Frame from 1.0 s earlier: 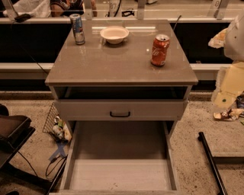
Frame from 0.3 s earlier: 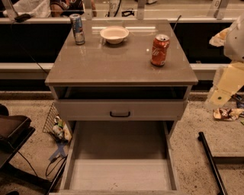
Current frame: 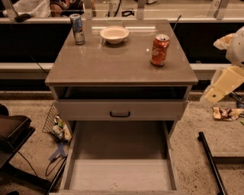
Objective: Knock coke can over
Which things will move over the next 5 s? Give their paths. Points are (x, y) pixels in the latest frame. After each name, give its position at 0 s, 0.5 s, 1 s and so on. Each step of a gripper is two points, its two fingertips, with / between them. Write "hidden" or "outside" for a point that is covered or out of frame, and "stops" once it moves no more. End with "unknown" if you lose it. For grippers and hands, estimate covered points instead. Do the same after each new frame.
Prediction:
red coke can: (160, 50) (160, 50) (160, 50) (160, 50) (160, 50) (160, 50) (160, 50) (160, 50) (161, 49) (161, 49) (160, 43)
robot gripper: (202, 102)/(214, 44) (190, 99)/(214, 53) (179, 93)/(213, 56) (177, 82)/(219, 48) (171, 74)/(213, 44) (163, 68)/(202, 43) (158, 62)/(189, 42) (153, 56)/(176, 42) (149, 50)/(164, 42) (150, 49)/(162, 42) (149, 44)/(160, 38)

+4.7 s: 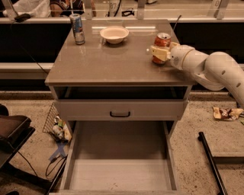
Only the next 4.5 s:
red coke can: (161, 48) (159, 40) (157, 32) (159, 30) (168, 37) (169, 48) (168, 56) (167, 60) stops
robot gripper: (151, 48)/(162, 42) (149, 43)/(159, 36) (146, 37)/(155, 29) (149, 36)/(157, 28) (158, 45)/(165, 37) (160, 56)/(167, 48) (161, 64)/(166, 55) (160, 69)/(165, 59) stops

